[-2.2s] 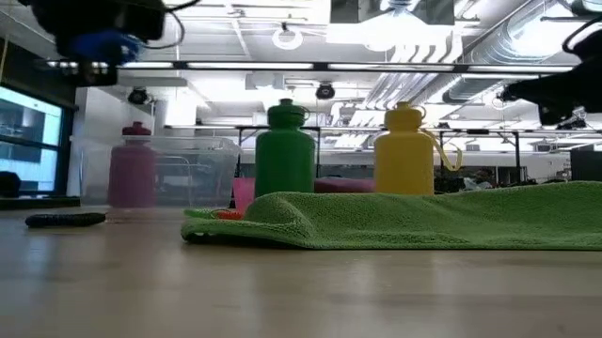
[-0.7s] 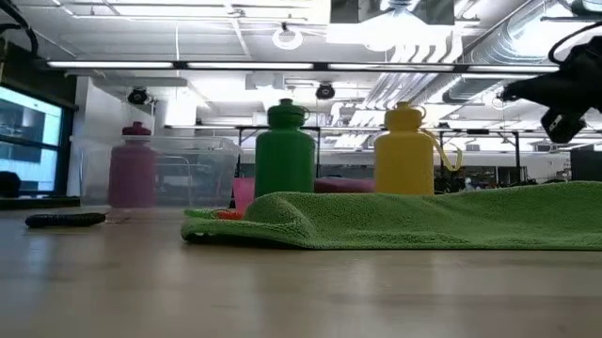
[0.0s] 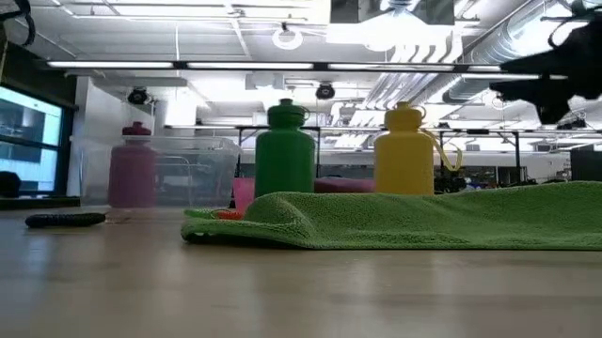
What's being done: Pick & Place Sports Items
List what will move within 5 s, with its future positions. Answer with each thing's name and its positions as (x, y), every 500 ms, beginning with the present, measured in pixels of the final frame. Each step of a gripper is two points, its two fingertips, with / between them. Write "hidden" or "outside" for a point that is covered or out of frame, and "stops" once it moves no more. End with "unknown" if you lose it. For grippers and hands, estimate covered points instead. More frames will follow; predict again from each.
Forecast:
black coil bracelet: (66, 221) (66, 221) (66, 221) (66, 221) (66, 221) (66, 221) (66, 221) (68, 200) (71, 175) hidden hidden
left gripper: outside outside outside (43, 149)/(60, 154) (52, 172)/(70, 177) (58, 193)/(73, 195) (64, 214)/(76, 214) (64, 197)/(74, 197) (62, 171)/(70, 170) outside outside
right gripper: (489, 86)/(499, 67) (458, 72)/(466, 54) (449, 69)/(456, 53) (467, 78)/(474, 66) (471, 81)/(478, 71) (475, 84)/(482, 75) (479, 88)/(485, 80) (481, 89)/(486, 82) (482, 89)/(487, 83) (482, 89)/(487, 83) (481, 85)/(488, 76)

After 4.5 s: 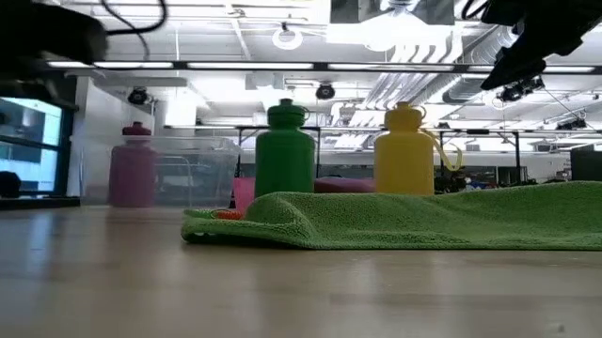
green towel: (423, 220) (423, 220) (423, 220) (423, 220) (423, 220) (423, 220) (423, 221) (442, 199) (414, 151) (376, 103) (371, 47)
right gripper: (482, 89)/(487, 83) (481, 85)/(488, 76) (480, 82)/(489, 69) (497, 126)/(513, 114) (515, 171)/(536, 158) (546, 188)/(564, 182) (583, 193)/(593, 194) (523, 129)/(532, 130) (448, 39)/(456, 41) outside outside

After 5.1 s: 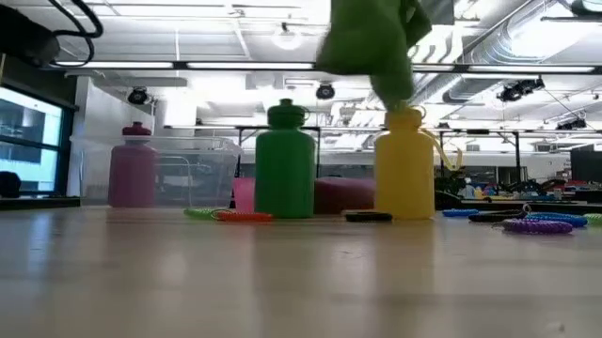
green towel: (372, 36) (358, 69) (345, 101) (334, 123) (320, 144) (303, 162) (315, 174) (322, 177) stops
left gripper: outside outside (2, 126)/(12, 124) (26, 126)/(38, 119) (48, 124)/(63, 113) (68, 118)/(85, 107) (83, 115)/(99, 100) (90, 112)/(107, 96) (95, 110)/(113, 93) (100, 108)/(117, 91) (105, 106)/(120, 89)
right gripper: outside outside (346, 38)/(351, 41) (336, 68)/(341, 71) (321, 96)/(325, 99) (298, 121)/(305, 125) (327, 147)/(334, 151) (341, 161)/(347, 163) (343, 168)/(350, 170) (348, 173)/(358, 175) (344, 165)/(350, 166)

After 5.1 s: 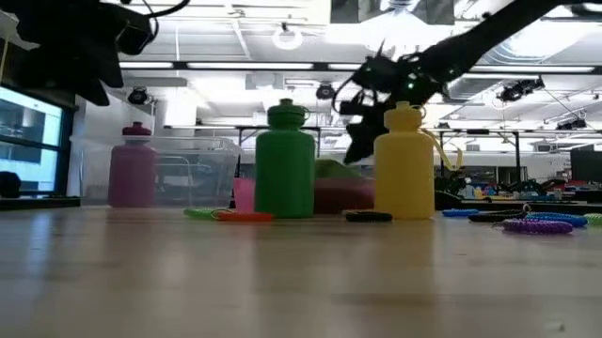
green water bottle: (285, 164) (285, 164) (285, 164) (285, 164) (285, 164) (286, 164) (292, 164) (297, 164) stops
left gripper: (106, 106)/(120, 88) (107, 106)/(120, 87) (134, 101)/(139, 85) (174, 95)/(175, 77) (225, 95)/(230, 73) (262, 106)/(271, 88) (286, 117)/(293, 104) (305, 127)/(311, 117) (309, 124)/(316, 116) (314, 120)/(319, 114) (313, 119)/(318, 115)
right gripper: (343, 162)/(348, 163) (343, 119)/(346, 122) (368, 86)/(362, 78) (387, 63)/(375, 48) (392, 60)/(381, 43) stops

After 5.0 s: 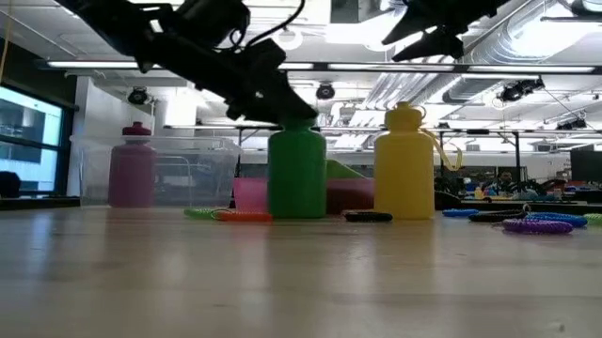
green water bottle: (297, 164) (301, 154) (278, 82) (254, 94) (230, 127) (206, 161) (206, 166) stops
left gripper: (313, 119)/(318, 115) (313, 107)/(317, 101) (272, 43)/(276, 35) (248, 60)/(255, 52) (228, 96)/(238, 91) (208, 133)/(222, 130) (200, 137)/(221, 134) (193, 140)/(220, 137) (193, 136)/(229, 137) (189, 104)/(221, 101) (198, 76)/(226, 65)
right gripper: (392, 60)/(381, 43) (392, 60)/(381, 43) (392, 60)/(381, 43) (392, 60)/(381, 43) (392, 60)/(381, 43) (392, 60)/(381, 43) (393, 62)/(382, 46) (393, 64)/(383, 49) (393, 64)/(383, 49) (393, 64)/(383, 49) (403, 69)/(394, 54)

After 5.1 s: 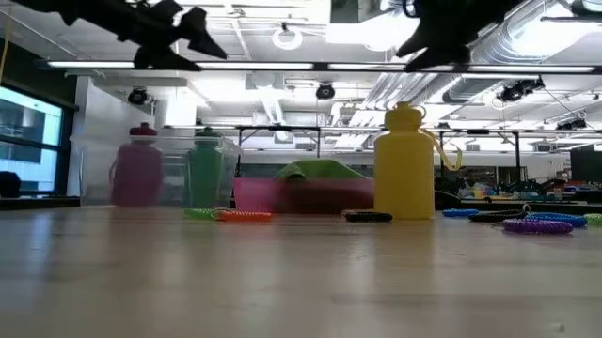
left gripper: (200, 70)/(227, 58) (215, 63)/(235, 45) (229, 55)/(244, 33) (234, 49)/(246, 23) (228, 59)/(242, 34) (221, 72)/(236, 49) (225, 87)/(240, 64) (228, 87)/(240, 62) stops
right gripper: (404, 70)/(396, 55) (400, 67)/(391, 50) (395, 63)/(387, 44) (393, 57)/(386, 39) (413, 59)/(412, 38) (439, 63)/(444, 38) (479, 62)/(479, 40) (512, 71)/(498, 50) (534, 112)/(510, 94) (551, 156)/(516, 145) (552, 185)/(506, 183)

